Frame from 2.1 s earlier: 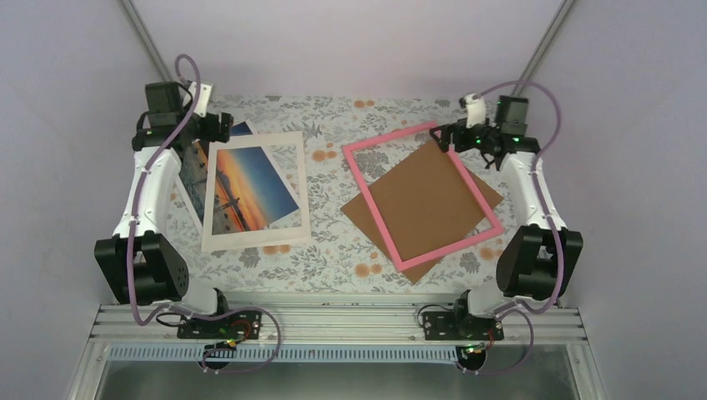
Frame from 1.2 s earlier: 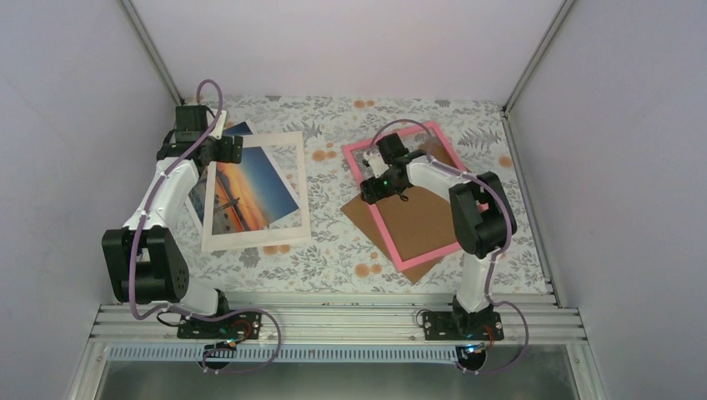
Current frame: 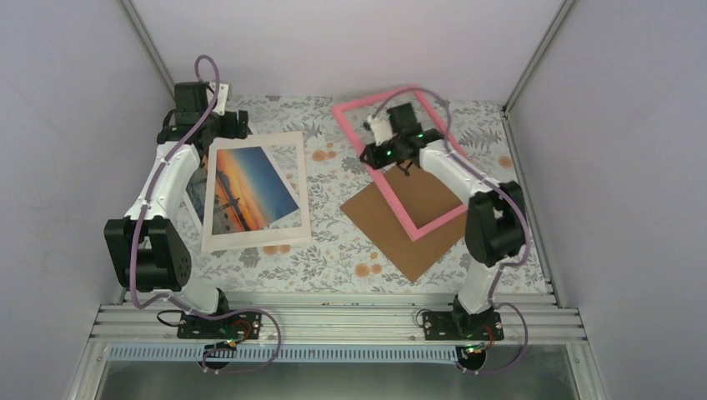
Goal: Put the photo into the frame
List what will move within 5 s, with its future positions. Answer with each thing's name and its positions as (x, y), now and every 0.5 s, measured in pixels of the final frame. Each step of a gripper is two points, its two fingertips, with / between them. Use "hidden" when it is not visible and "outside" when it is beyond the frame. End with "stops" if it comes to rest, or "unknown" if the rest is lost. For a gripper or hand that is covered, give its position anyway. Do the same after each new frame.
pink wooden picture frame: (411, 155) (393, 69) (361, 58) (341, 53) (337, 53) (326, 47) (274, 42) (258, 61) (273, 76) (297, 93) (324, 121)
brown backing board: (421, 209) (421, 209) (421, 209) (421, 209) (421, 209) (421, 209) (421, 209) (421, 209) (439, 210) (462, 212) (476, 213)
robot's left gripper: (212, 112)/(247, 118) (232, 60)/(264, 69) (290, 39)/(311, 56) (302, 31)/(320, 48) (315, 39)/(319, 44) (293, 47)/(295, 49) (217, 61)/(220, 61) (213, 101)/(217, 99) (218, 108)/(222, 107) (244, 122)/(248, 121) (282, 153)/(286, 152)
robot's right gripper: (362, 157)/(366, 156) (368, 90)/(371, 86) (360, 91)/(359, 84) (350, 87)/(347, 82) (349, 82)/(346, 77) (380, 63)/(376, 43) (353, 122)/(375, 109) (339, 200)/(353, 181) (361, 218)/(370, 199) (401, 231)/(408, 212) (428, 246)/(439, 227)

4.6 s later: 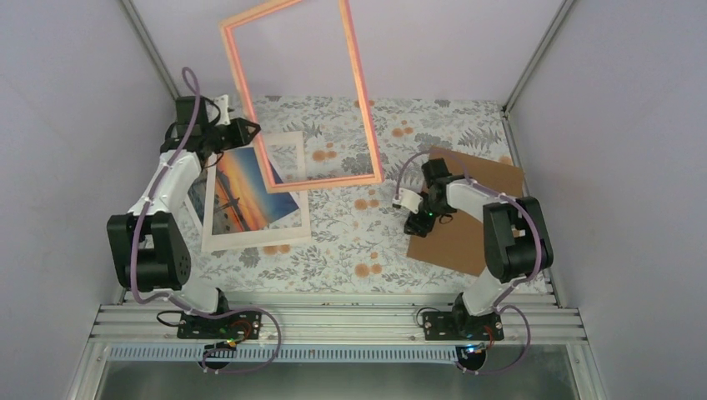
pink wooden picture frame: (304, 97) (331, 129) (359, 161) (368, 180) stops
brown backing board: (468, 212) (479, 213) (489, 214) stops
robot's left gripper: (253, 128)/(257, 127) (291, 161)/(295, 161) (311, 184)/(316, 183) (312, 192)/(317, 191) (308, 196)/(320, 194) (301, 191)/(319, 193) (231, 155)/(257, 159) (171, 201)/(193, 197) (181, 230)/(199, 225) (192, 231)/(203, 228) (195, 219)/(200, 217)
robot's right gripper: (408, 234)/(415, 215) (428, 246)/(440, 228) (442, 219)/(459, 208) (445, 207)/(465, 200) (435, 208)/(454, 201) (404, 212)/(420, 202) (335, 202)/(346, 187) (278, 220)/(287, 204) (276, 234)/(284, 220) (267, 233)/(274, 220) (263, 233)/(270, 219)

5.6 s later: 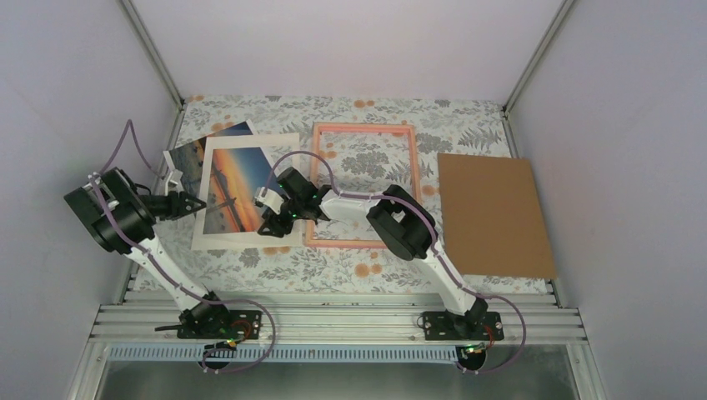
pink wooden picture frame: (365, 183) (365, 183) (365, 183) (365, 183) (365, 183) (364, 183) (354, 183) stops
clear plastic sheet: (250, 191) (250, 191) (250, 188) (238, 168) (264, 145) (284, 130) (298, 132) (334, 135) (353, 138) (361, 146) (368, 154)
robot's left gripper: (200, 208)/(205, 205) (212, 199)/(217, 196) (214, 185)/(214, 185) (193, 138)/(194, 137) (226, 101)/(227, 101) (260, 87)/(260, 88) (268, 94)/(268, 94) (314, 91)/(314, 91) (335, 100)/(335, 100) (335, 121)/(335, 121) (342, 141)/(343, 141)
robot's right gripper: (261, 235)/(266, 220) (261, 235)/(266, 221) (261, 240)/(266, 221) (288, 190)/(299, 177) (358, 158)/(373, 154) (416, 176)/(435, 182) (394, 184)/(407, 191) (411, 152)/(413, 159) (415, 142)/(412, 153) (417, 140)/(415, 146) (422, 162)/(422, 163)

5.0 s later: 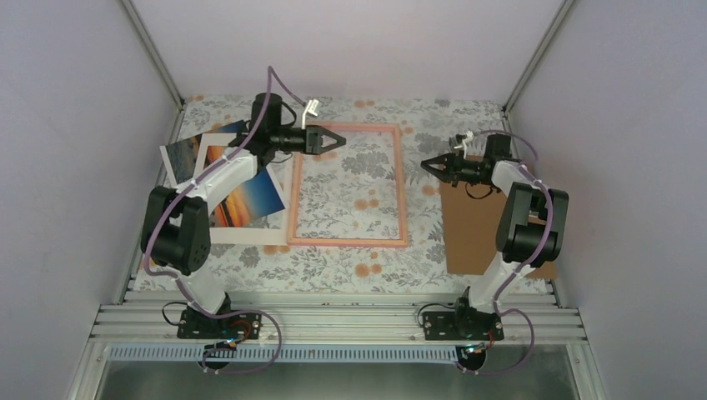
clear plastic sheet: (369, 155) (375, 170) (375, 173) (375, 175) (373, 176) stops
robot's left gripper: (343, 142)/(345, 142) (350, 167)/(355, 166) (350, 168)/(356, 168) (350, 171)/(354, 169) (349, 172)/(351, 171) (344, 168)/(347, 166) (343, 183)/(346, 179) (345, 183)/(349, 179) (344, 186)/(348, 183) (346, 182)/(346, 182) (347, 173)/(348, 173)
robot's right gripper: (422, 163)/(422, 164) (421, 182)/(421, 182) (421, 188)/(421, 188) (421, 190)/(421, 191) (422, 185)/(422, 185) (420, 175)/(420, 175) (417, 173)/(418, 174) (416, 177)/(416, 178) (418, 176)/(418, 177) (419, 173)/(419, 175) (417, 183)/(420, 189)

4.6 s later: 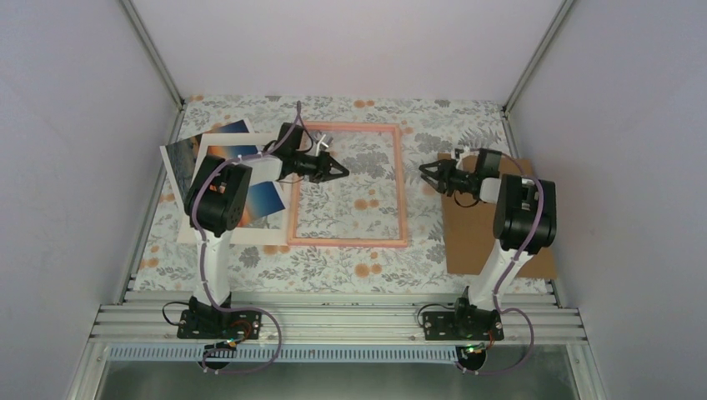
clear plastic sheet: (370, 177) (369, 179) (363, 181) (363, 178) (357, 178) (355, 179) (353, 179) stops
robot's left gripper: (348, 174)/(348, 174) (345, 174)/(346, 174) (335, 183)/(339, 180) (345, 173)/(345, 173) (328, 174)/(328, 174) (326, 176)/(326, 176) (323, 174)/(323, 174) stops
robot's right gripper: (420, 167)/(422, 175) (418, 187)/(419, 189) (418, 190)/(418, 191) (417, 185)/(419, 190) (418, 180)/(427, 189) (417, 186)/(426, 193) (414, 188)/(421, 194) (411, 188)/(419, 193) (408, 187)/(415, 192) stops

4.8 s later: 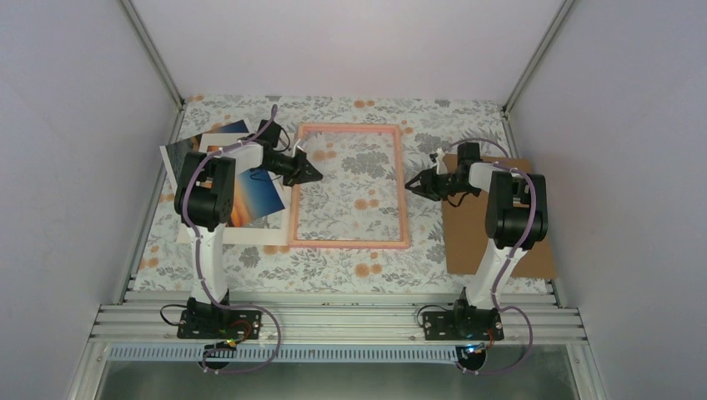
robot's left gripper: (322, 178)/(322, 177) (320, 179)/(320, 179) (319, 176)/(319, 176) (318, 174)/(318, 174) (319, 170)/(320, 170) (320, 170)/(320, 170) (315, 171)/(316, 171) (316, 170)/(317, 170) (309, 170)/(321, 167) (301, 169)/(324, 168) (295, 164)/(323, 166)

